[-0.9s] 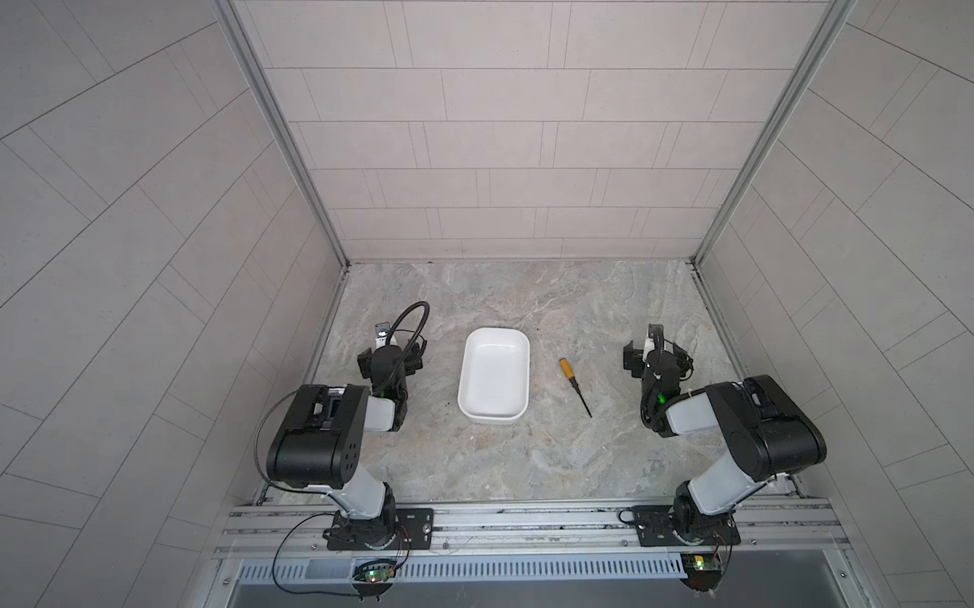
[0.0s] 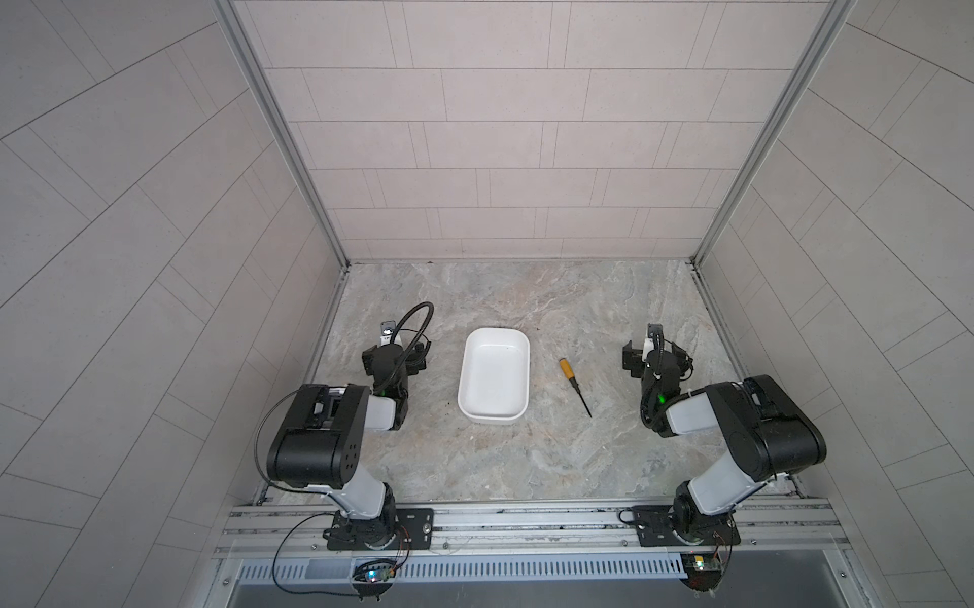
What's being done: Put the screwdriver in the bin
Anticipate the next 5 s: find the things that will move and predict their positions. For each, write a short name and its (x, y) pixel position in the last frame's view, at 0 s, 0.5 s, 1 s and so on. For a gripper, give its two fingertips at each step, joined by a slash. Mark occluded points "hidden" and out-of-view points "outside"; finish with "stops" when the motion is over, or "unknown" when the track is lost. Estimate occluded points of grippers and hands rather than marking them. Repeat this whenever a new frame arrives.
orange-handled screwdriver: (574, 385) (574, 385) (574, 385) (574, 385) (574, 385) (574, 385) (574, 385) (579, 386) (549, 388) (511, 390) (489, 391)
left gripper: (367, 351)/(428, 342) (367, 350)/(429, 342) (446, 344)/(458, 340) (414, 374)/(428, 395) (415, 376)/(430, 398) (417, 378)/(432, 401) (417, 378)/(432, 401) (417, 378)/(432, 401) (414, 367)/(430, 386) (410, 352)/(426, 367) (398, 347)/(425, 354)
right gripper: (626, 345)/(683, 350) (629, 351)/(683, 354) (633, 347)/(647, 333) (610, 388)/(612, 368) (588, 384)/(595, 371) (566, 380)/(578, 374) (566, 380)/(578, 374) (570, 381)/(581, 376) (552, 378)/(561, 368) (528, 375)/(535, 358) (538, 370)/(554, 353)

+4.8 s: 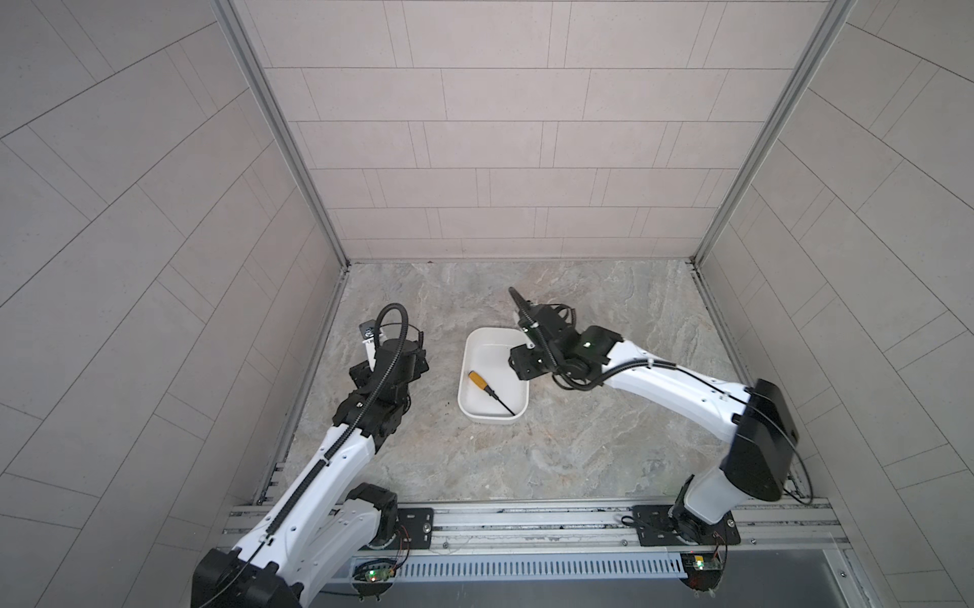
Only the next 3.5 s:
left gripper: (408, 344)/(425, 356) (383, 352)/(425, 351) (361, 360)/(425, 346) (367, 350)/(429, 340) stops
right gripper: (514, 372)/(519, 351) (574, 367)/(606, 355) (630, 361)/(687, 358) (635, 351)/(689, 351) (640, 346)/(698, 354) (639, 345)/(696, 356) (630, 343)/(686, 354) (624, 340)/(680, 348)

